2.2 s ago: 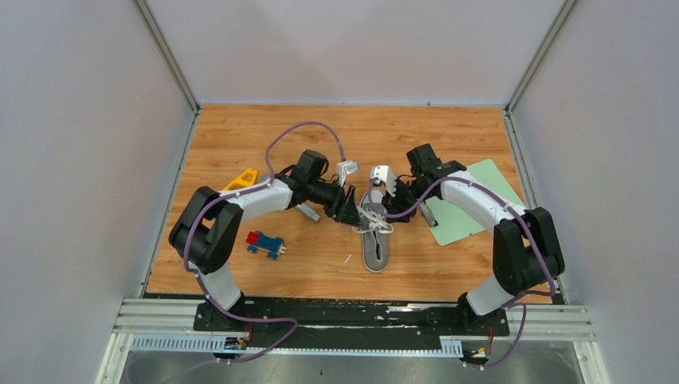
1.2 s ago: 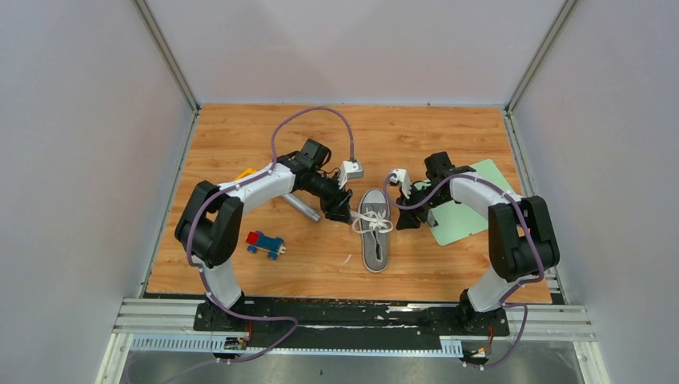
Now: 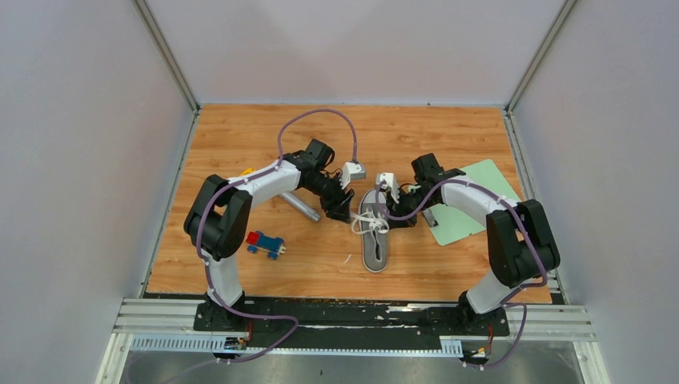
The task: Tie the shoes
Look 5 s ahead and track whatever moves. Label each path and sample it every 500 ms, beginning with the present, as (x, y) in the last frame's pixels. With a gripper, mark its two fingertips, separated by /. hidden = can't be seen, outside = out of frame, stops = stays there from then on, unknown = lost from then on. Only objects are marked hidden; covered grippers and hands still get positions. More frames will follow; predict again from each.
robot's left gripper: (348, 211)/(351, 222) (349, 206)/(351, 218) (357, 196)/(358, 208) (361, 206)/(359, 215) (356, 214)/(356, 217) (336, 214)/(336, 214) (317, 219)/(317, 219) (319, 227)/(319, 227) (340, 215)/(341, 231) (357, 210)/(356, 225) (362, 223)/(358, 236)
robot's right gripper: (386, 227)/(386, 227) (403, 227)/(403, 226) (404, 228)/(404, 228) (403, 227)/(403, 226) (402, 227)/(402, 227) (409, 227)/(410, 226) (440, 224)/(441, 223) (441, 241)/(444, 238) (411, 240)/(415, 226) (395, 235)/(395, 228) (395, 230)/(395, 230)

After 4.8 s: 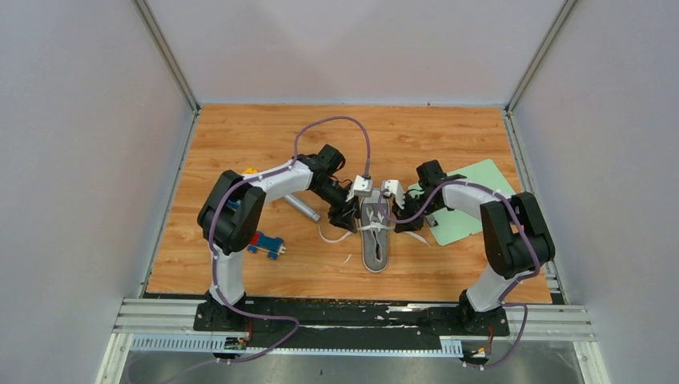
robot's left gripper: (361, 219)/(357, 232) (360, 233)/(360, 233) (342, 232)/(342, 232) (334, 238)/(334, 238) (333, 232)/(333, 232) (334, 241)/(334, 241) (327, 221)/(330, 236) (269, 177)/(287, 195) (261, 201)/(278, 213) stops
robot's right gripper: (395, 231)/(395, 230) (394, 232)/(395, 231) (420, 228)/(420, 228) (427, 237)/(427, 236) (429, 238)/(430, 237) (428, 241)/(431, 237) (419, 212)/(427, 196) (355, 194)/(356, 186) (351, 239)/(351, 233) (350, 247)/(351, 242) (350, 247)/(350, 246)

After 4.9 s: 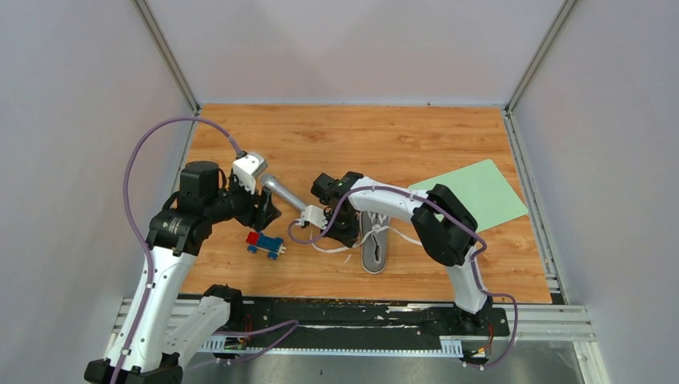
white shoelace: (372, 234) (378, 231) (387, 225) (380, 232) (380, 232) (380, 233) (377, 235) (377, 234) (381, 230) (385, 226) (385, 224)
robot's left gripper: (263, 199)/(280, 211) (280, 206)/(292, 218) (325, 217)/(331, 233) (332, 203)/(332, 220) (266, 215)/(273, 236) (260, 196)/(273, 210) (270, 196)/(282, 209) (284, 195)/(295, 202) (336, 196)/(340, 206) (347, 204)/(348, 213) (352, 206)/(352, 209)
robot's right gripper: (350, 247)/(350, 246) (348, 225)/(348, 224) (355, 205)/(355, 204) (363, 216)/(364, 212) (340, 227)/(340, 219) (335, 238)/(334, 232) (338, 237)/(338, 233) (348, 219)/(348, 218) (352, 205)/(352, 204) stops

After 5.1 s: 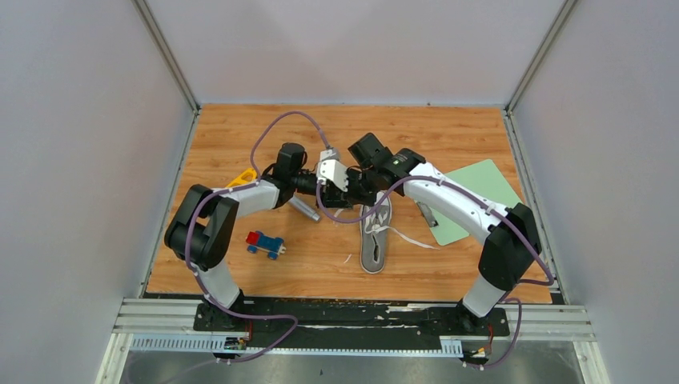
robot's left gripper: (353, 207)/(353, 207) (353, 205)/(353, 205) (353, 205)/(353, 205) (351, 208)/(351, 208) (370, 216)/(370, 216) (374, 221)/(374, 222) (359, 197)/(364, 208) (365, 208)/(368, 218) (372, 210)/(374, 221) (376, 220)/(377, 226) (376, 225)/(376, 226)
robot's right gripper: (352, 203)/(353, 202) (370, 207)/(373, 200) (363, 213)/(366, 206) (367, 202)/(367, 202) (372, 198)/(372, 198) (376, 200)/(376, 200) (377, 204)/(378, 204) (376, 207)/(377, 206) (378, 205)/(378, 204) stops

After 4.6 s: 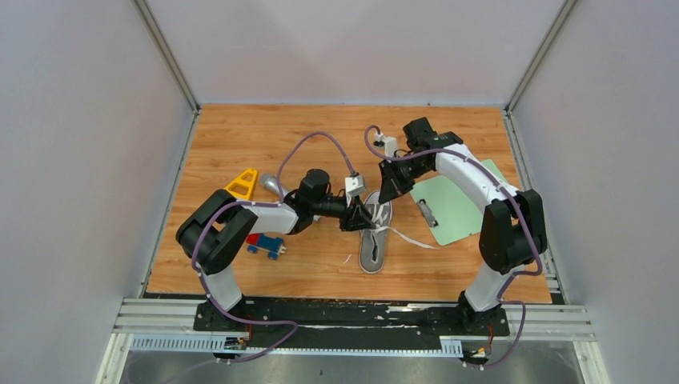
white shoelace: (392, 226) (392, 226) (392, 227) (390, 226) (388, 222) (386, 212) (389, 216) (390, 217) (390, 217) (388, 216) (384, 208)
robot's right gripper: (380, 202)/(381, 202) (381, 201)/(382, 201) (405, 208)/(411, 204) (427, 250)/(430, 240) (423, 242)/(423, 241) (398, 180)/(399, 180) (379, 194)/(379, 194) (413, 213)/(418, 204) (416, 223)/(417, 211) (421, 215)/(421, 213) (403, 178)/(403, 177)

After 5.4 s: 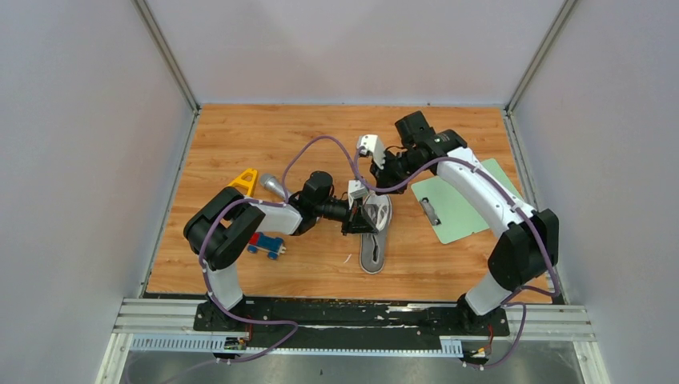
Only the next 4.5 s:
white shoelace: (380, 210) (379, 221) (380, 227) stops
robot's right gripper: (378, 193)/(378, 192) (383, 240)/(383, 239) (392, 262)/(392, 261) (400, 253)/(401, 244) (384, 229)/(386, 220) (378, 227)/(378, 219) stops

